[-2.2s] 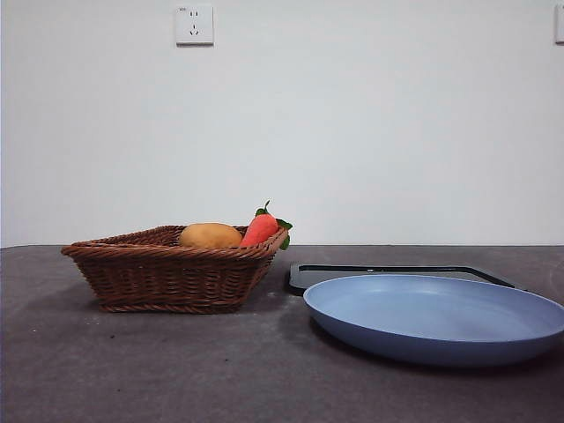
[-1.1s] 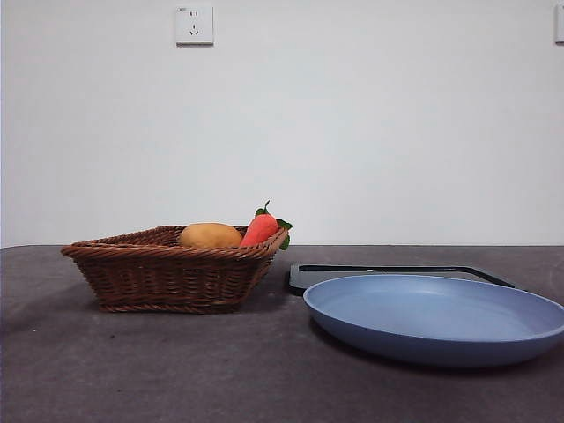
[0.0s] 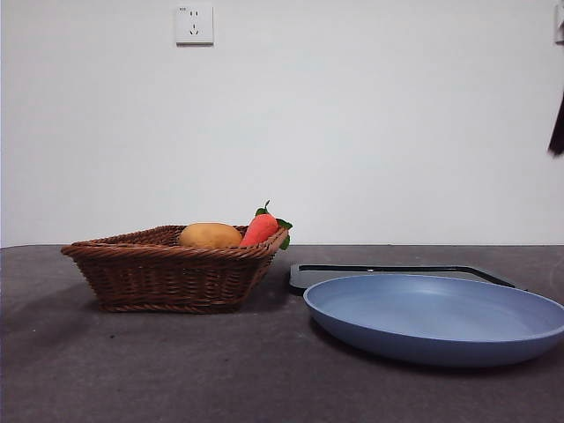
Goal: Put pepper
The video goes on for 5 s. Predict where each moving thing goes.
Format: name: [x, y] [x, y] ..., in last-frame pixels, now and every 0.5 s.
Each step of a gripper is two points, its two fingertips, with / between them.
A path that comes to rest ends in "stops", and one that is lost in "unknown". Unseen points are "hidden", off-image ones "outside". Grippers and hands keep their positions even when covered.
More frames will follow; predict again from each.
blue plate: [436, 319] [436, 319] [435, 313] [441, 174] [443, 99] [443, 99] [443, 99] [436, 150] [404, 202] [373, 214] [378, 209]
green pepper: hidden hidden hidden hidden hidden hidden hidden hidden [296, 158] [333, 193] [349, 194]
left gripper: outside outside outside [56, 112]/[106, 80] [149, 216]/[198, 207] [149, 273]/[197, 265] [168, 270]/[190, 267] [210, 187]/[234, 185] [270, 164]/[300, 163] [303, 198]/[335, 199] [302, 147]/[338, 138]
right gripper: [551, 155]/[562, 163] [508, 290]/[555, 300] [522, 306]/[535, 314] [528, 160]/[538, 168] [538, 88]/[547, 97] [538, 88]/[547, 97] [538, 88]/[547, 97] [525, 140]/[534, 147] [490, 196]/[500, 202] [460, 212]/[470, 217] [465, 208]/[474, 213]

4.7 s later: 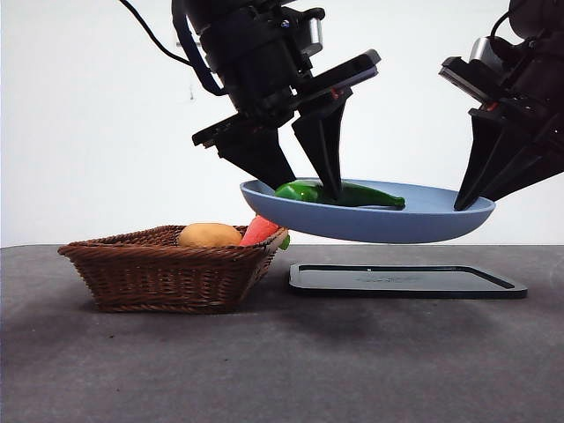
blue plate: [368, 211] [386, 207] [402, 227] [402, 264] stops
green pepper: [337, 195] [360, 193] [389, 219] [390, 257] stops
left gripper: [302, 197]/[338, 199] [301, 103]/[337, 84] outside outside outside outside outside outside outside outside outside
right gripper: [457, 209]/[466, 214] [472, 207]/[481, 212] [473, 222]/[481, 225] [471, 262]/[478, 264] [470, 243]/[494, 251] outside outside outside outside outside outside

